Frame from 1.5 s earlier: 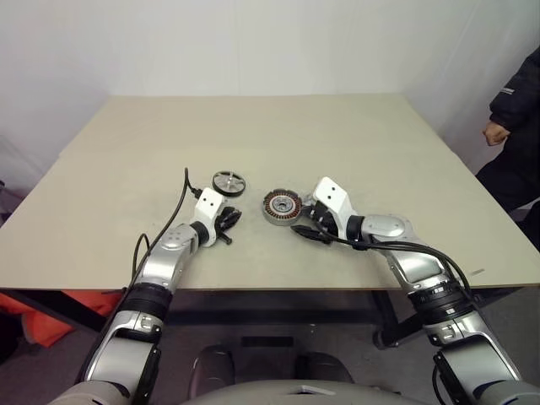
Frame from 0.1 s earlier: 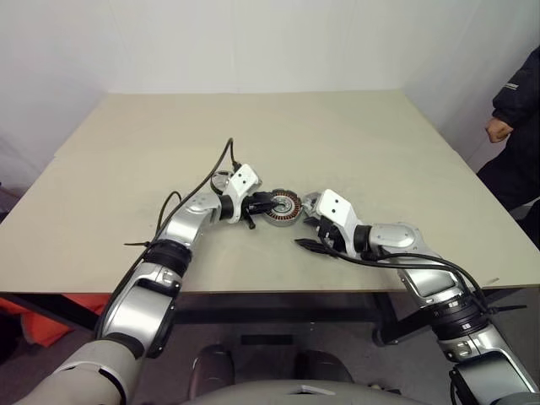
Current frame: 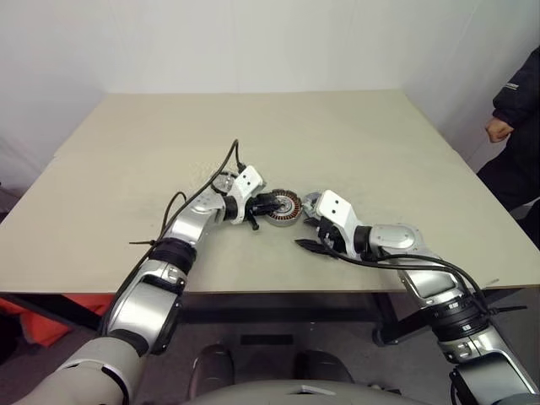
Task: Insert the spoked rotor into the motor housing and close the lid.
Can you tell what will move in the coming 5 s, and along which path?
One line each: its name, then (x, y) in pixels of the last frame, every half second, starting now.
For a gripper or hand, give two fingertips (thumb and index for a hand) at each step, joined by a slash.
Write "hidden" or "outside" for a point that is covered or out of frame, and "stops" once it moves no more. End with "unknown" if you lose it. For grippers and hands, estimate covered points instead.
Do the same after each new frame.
left gripper: (283, 203)/(277, 198) (286, 206)/(277, 199) (289, 209)/(277, 199) (288, 212)/(274, 200) (277, 215)/(263, 203) (267, 218)/(251, 206) (262, 219)/(245, 206) (261, 219)/(244, 206) (258, 219)/(241, 207) stops
right gripper: (294, 240)/(303, 220) (295, 240)/(305, 220) (296, 240)/(306, 220) (294, 237)/(305, 219) (286, 222)/(294, 211) (278, 208)/(284, 203) (274, 204)/(279, 201) (276, 202)/(280, 199) (277, 201)/(281, 198) (273, 203)/(278, 200) (274, 191)/(279, 187)

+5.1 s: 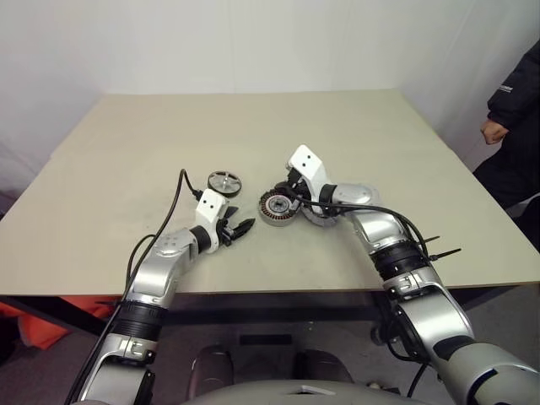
spoked rotor: (227, 183) (227, 183) (227, 183) (227, 183) (227, 183) (227, 183) (227, 183) (227, 183) (229, 184) (233, 183) (261, 170)
left gripper: (256, 219)/(239, 208) (255, 219)/(238, 208) (254, 219)/(237, 208) (250, 215)/(232, 205) (231, 195)/(218, 195) (224, 181)/(220, 189) (221, 181)/(219, 188) (222, 182)/(220, 188) (224, 186)/(222, 191) (228, 186)/(226, 191) (256, 175)/(253, 181)
right gripper: (274, 187)/(279, 184) (272, 190)/(278, 187) (273, 202)/(278, 199) (270, 191)/(275, 187) (272, 185)/(278, 181) (277, 183)/(283, 179) (277, 182)/(283, 179) (277, 182)/(283, 179) (277, 181)/(283, 178) (281, 181)/(287, 177) (316, 190)/(322, 187)
human hand: (481, 130)/(488, 140) (481, 130)/(488, 140) (482, 130)/(489, 140) (482, 130)/(489, 140) (483, 131)/(489, 141) (485, 131)/(491, 141) (490, 132)/(496, 142) (485, 170)/(490, 180) (483, 182)/(493, 195) (481, 180)/(489, 192) (479, 175)/(489, 189)

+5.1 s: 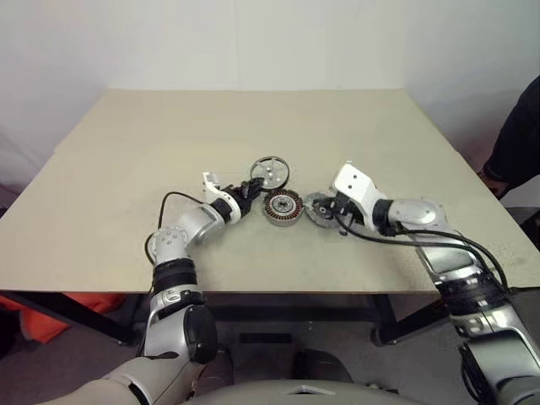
spoked rotor: (269, 174) (279, 186) (286, 195) (283, 196) (281, 197) (281, 199) (281, 202) stops
left gripper: (264, 178)/(262, 184) (273, 189)/(270, 194) (280, 198)/(276, 203) (277, 198)/(274, 203) (275, 199)/(272, 204) (275, 197)/(272, 205) (277, 194)/(272, 207) (268, 194)/(262, 208) (256, 197)/(252, 207) (246, 199)/(242, 207) (254, 205)/(248, 204)
right gripper: (319, 202)/(325, 199) (318, 209)/(323, 205) (317, 214)/(322, 210) (316, 214)/(321, 209) (314, 214)/(319, 209) (313, 212)/(318, 208) (312, 211)/(317, 206) (306, 208)/(311, 204) (291, 206)/(296, 202) (280, 202)/(285, 198) (295, 210)/(299, 210)
human hand: (478, 175)/(489, 189) (479, 176)/(489, 189) (481, 174)/(490, 187) (487, 160)/(494, 173) (493, 145)/(499, 159) (490, 135)/(498, 145) (480, 128)/(488, 139) (480, 125)/(488, 135) (484, 126)/(491, 136) (489, 127)/(495, 137) (489, 126)/(495, 136)

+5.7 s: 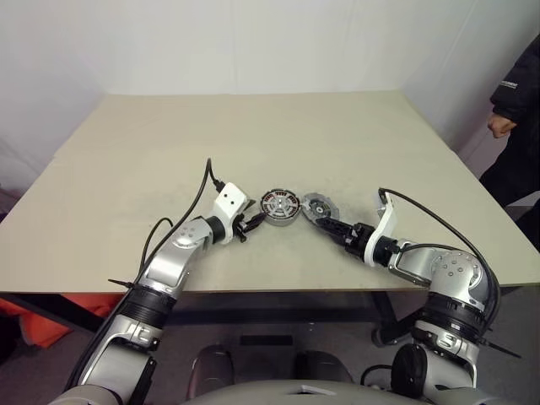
gray hinged motor lid: (321, 209) (319, 207) (320, 198) (300, 201) (278, 205) (274, 210) (275, 211) (275, 210) (276, 208) (279, 205) (281, 205)
left gripper: (267, 213)/(256, 201) (265, 219)/(253, 207) (264, 222)/(252, 210) (261, 223)/(250, 211) (255, 219)/(242, 208) (245, 221)/(232, 211) stops
right gripper: (316, 219)/(319, 227) (314, 209)/(316, 217) (305, 191)/(308, 200) (278, 186)/(284, 195) (263, 186)/(269, 194) (261, 192)/(274, 183) (260, 200)/(276, 185) (259, 209)/(275, 191) (261, 209)/(277, 191) (264, 205)/(281, 187) (267, 203)/(284, 188)

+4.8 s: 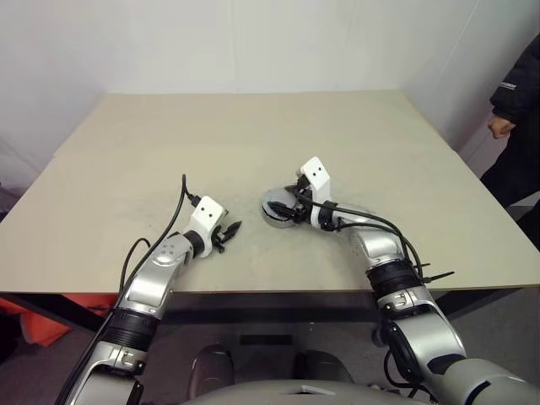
left gripper: (241, 221)/(228, 212) (241, 221)/(228, 212) (244, 220)/(231, 211) (257, 206)/(244, 202) (266, 199)/(255, 202) stops
right gripper: (267, 202)/(284, 187) (267, 205)/(284, 188) (268, 206)/(285, 189) (269, 206)/(285, 190) (268, 206)/(285, 190) (269, 206)/(286, 190) (269, 206)/(286, 189) (269, 207)/(288, 185) (285, 200)/(303, 196) (297, 202)/(311, 215) (282, 196)/(298, 214)
human hand: (489, 127)/(495, 137) (486, 130)/(493, 141) (485, 140)/(493, 152) (507, 164)/(516, 176) outside outside outside outside outside outside outside

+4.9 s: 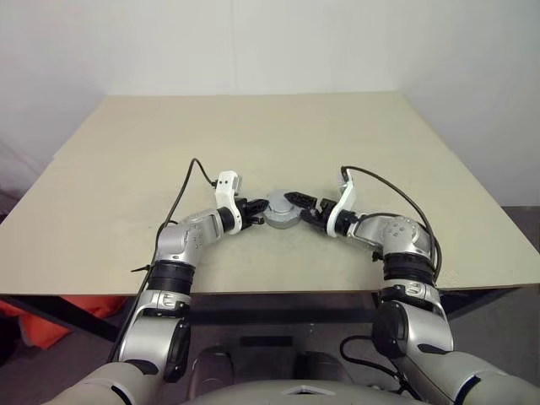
round gray motor housing: (282, 210) (279, 209) (269, 194) (257, 174) (250, 169) (244, 161) (246, 163) (236, 169) (158, 186) (145, 197) (145, 197)
gray hinged motor lid: (282, 205) (279, 205) (269, 190) (256, 170) (249, 165) (243, 157) (246, 159) (236, 165) (158, 182) (145, 193) (145, 193)
left gripper: (269, 202)/(259, 204) (266, 201)/(256, 204) (248, 187)/(241, 196) (227, 170)/(223, 186) (221, 160)/(227, 181) (240, 147)/(241, 178) (237, 149)/(237, 172) (229, 156)/(229, 176) (149, 173)/(154, 192) (118, 183)/(125, 203) (55, 184)/(67, 209)
right gripper: (284, 195)/(300, 213) (274, 198)/(292, 216) (265, 183)/(282, 201) (256, 162)/(270, 183) (248, 155)/(263, 177) (242, 147)/(257, 170) (244, 149)/(260, 172) (250, 139)/(263, 160) (260, 145)/(274, 165) (256, 150)/(270, 169) (252, 150)/(268, 168)

